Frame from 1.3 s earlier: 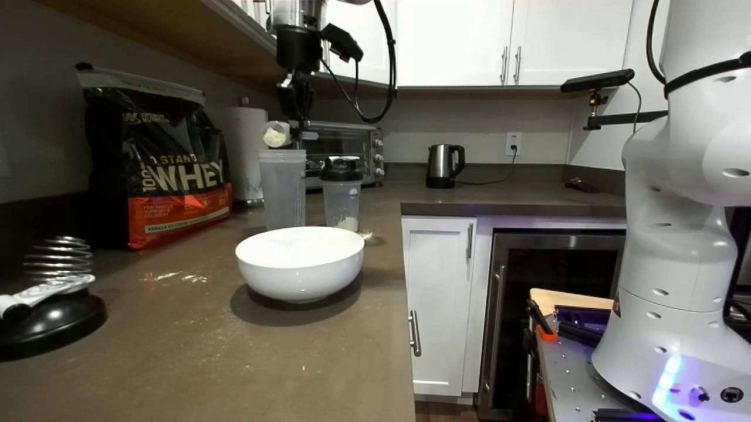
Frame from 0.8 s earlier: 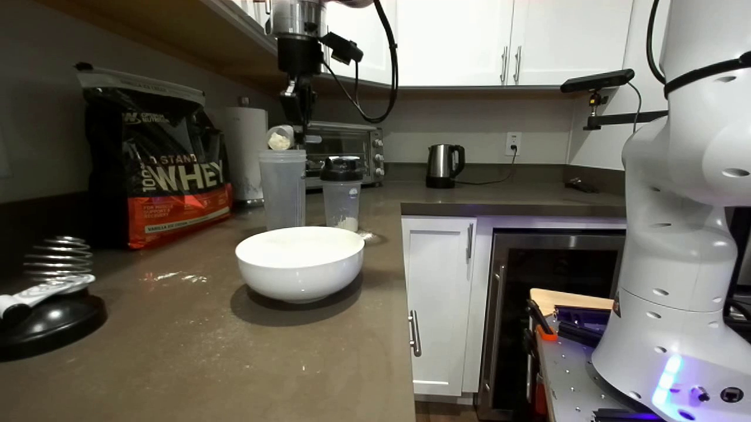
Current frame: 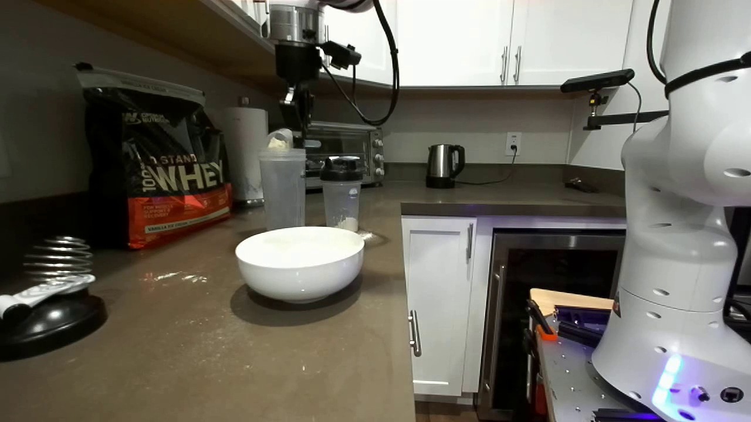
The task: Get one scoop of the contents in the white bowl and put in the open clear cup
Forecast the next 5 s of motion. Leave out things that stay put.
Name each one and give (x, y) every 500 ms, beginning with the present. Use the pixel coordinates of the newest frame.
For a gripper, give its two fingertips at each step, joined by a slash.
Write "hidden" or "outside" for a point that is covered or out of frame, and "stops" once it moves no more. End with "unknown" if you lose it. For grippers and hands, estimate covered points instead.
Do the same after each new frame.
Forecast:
clear plastic scoop: (287, 141) (286, 135) (287, 132) (289, 138) (289, 140) (289, 134) (291, 135) (294, 137) (297, 137) (296, 131) (295, 124)
gripper: (300, 149)/(300, 149) (301, 141)/(300, 142) (302, 137)/(301, 138) (302, 145)/(301, 146) (302, 146)/(302, 147) (302, 140)/(302, 141) (302, 132)/(301, 133) (306, 134)/(305, 136) (310, 144)/(309, 146) (308, 140)/(308, 142) (308, 131)/(307, 133)

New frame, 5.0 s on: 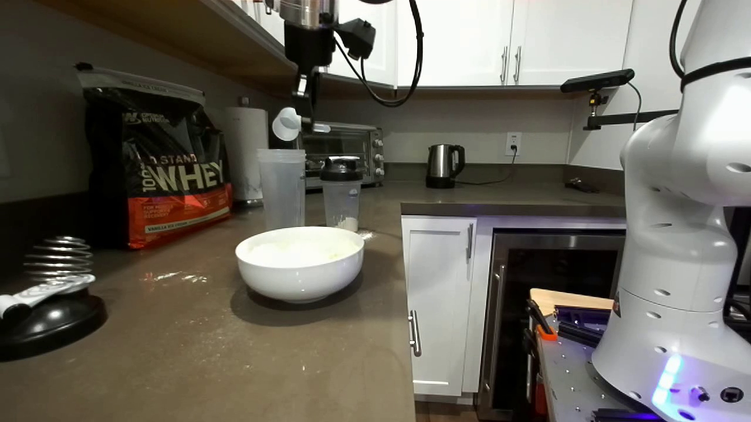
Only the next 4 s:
clear plastic scoop: (295, 124) (294, 117) (306, 122) (323, 148) (334, 178) (328, 205) (323, 217) (318, 228) (315, 236)
gripper: (308, 131)/(307, 133) (306, 124)/(306, 125) (322, 127)/(322, 127) (339, 154)/(339, 155) (349, 183)/(350, 184) (345, 208)/(346, 210) (337, 223)/(338, 225) (335, 230)/(336, 232) (331, 226)/(337, 236)

